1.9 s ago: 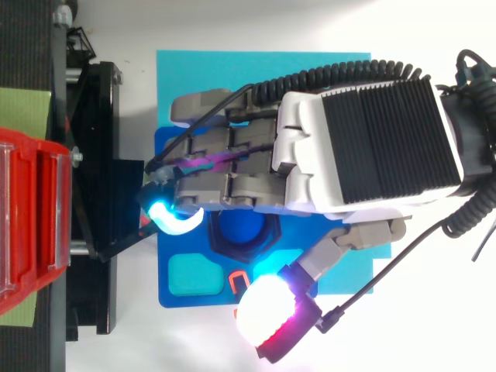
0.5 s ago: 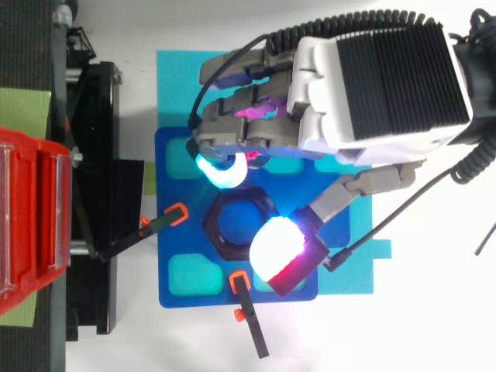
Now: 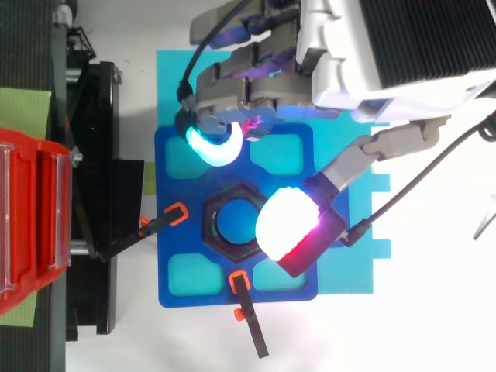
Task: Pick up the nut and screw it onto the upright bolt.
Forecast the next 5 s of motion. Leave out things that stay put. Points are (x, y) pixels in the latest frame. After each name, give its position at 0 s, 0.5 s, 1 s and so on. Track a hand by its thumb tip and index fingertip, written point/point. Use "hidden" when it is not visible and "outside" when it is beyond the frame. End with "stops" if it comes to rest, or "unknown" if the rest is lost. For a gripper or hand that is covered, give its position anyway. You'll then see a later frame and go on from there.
five-fingered robot hand: (270, 234)/(219, 155) (255, 245)/(181, 161) (255, 286)/(186, 206) (255, 284)/(192, 203) (260, 262)/(217, 185) (267, 246)/(237, 175) (270, 246)/(222, 170) (264, 267)/(187, 180) (253, 302)/(169, 210) (253, 308)/(152, 217) (259, 306)/(145, 219)

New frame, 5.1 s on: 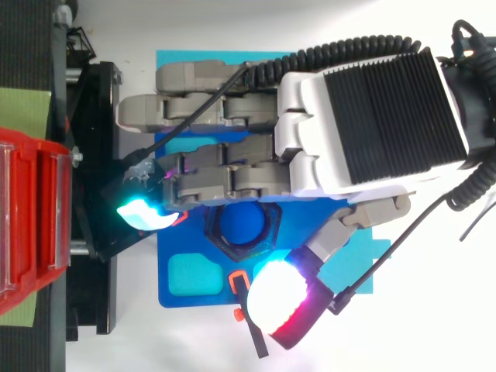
five-fingered robot hand: (260, 305)/(144, 220) (263, 299)/(157, 217) (266, 294)/(182, 214) (270, 282)/(202, 204) (275, 265)/(223, 189) (280, 247)/(243, 174) (282, 236)/(224, 155) (274, 263)/(180, 176) (266, 300)/(155, 208) (267, 302)/(166, 215) (270, 291)/(183, 207)

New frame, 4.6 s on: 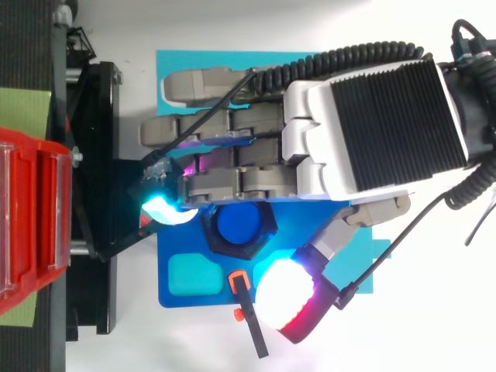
five-fingered robot hand: (268, 301)/(170, 215) (270, 289)/(186, 205) (272, 277)/(203, 194) (275, 266)/(216, 184) (280, 255)/(216, 172) (286, 243)/(215, 160) (287, 242)/(207, 158) (275, 278)/(177, 193) (274, 288)/(184, 204) (274, 277)/(200, 195) (274, 266)/(217, 185)

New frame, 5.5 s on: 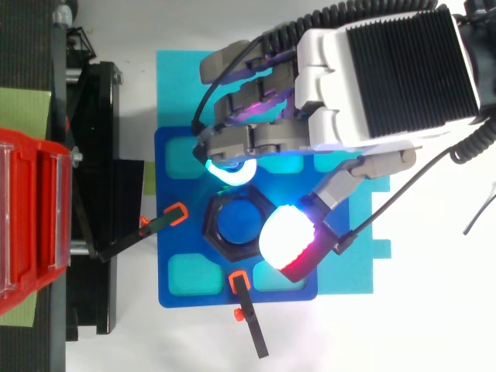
five-fingered robot hand: (272, 243)/(235, 177) (275, 227)/(244, 162) (276, 205)/(218, 127) (269, 247)/(183, 168) (268, 260)/(184, 182) (272, 260)/(200, 186) (273, 244)/(224, 175) (274, 227)/(239, 161) (279, 218)/(222, 143) (276, 253)/(175, 170) (274, 305)/(138, 224)

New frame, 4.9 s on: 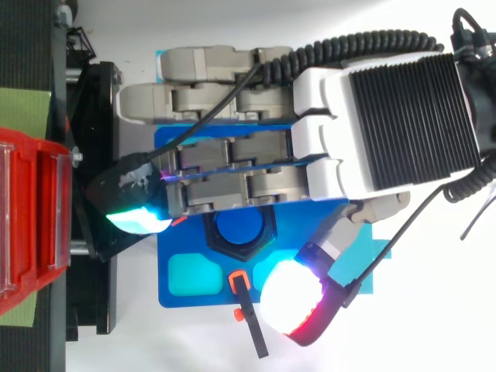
five-fingered robot hand: (274, 305)/(136, 223) (274, 305)/(146, 226) (277, 298)/(166, 221) (276, 275)/(191, 199) (278, 251)/(217, 181) (283, 244)/(218, 171) (276, 250)/(179, 162) (264, 279)/(177, 193) (261, 295)/(182, 209) (263, 284)/(200, 198) (266, 254)/(226, 177)

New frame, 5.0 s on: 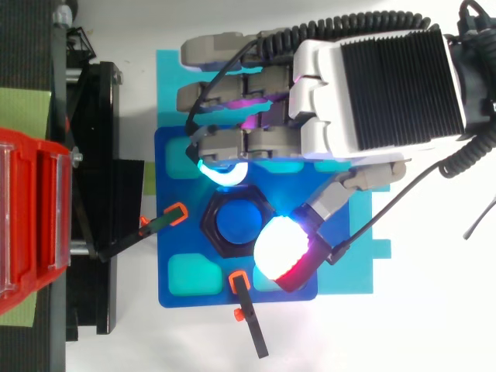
five-fingered robot hand: (266, 254)/(226, 177) (279, 225)/(243, 149) (274, 239)/(203, 151) (265, 272)/(174, 182) (260, 299)/(163, 212) (260, 310)/(177, 223) (261, 298)/(188, 212) (264, 270)/(208, 185) (266, 246)/(233, 176) (263, 256)/(210, 173) (252, 286)/(167, 192)

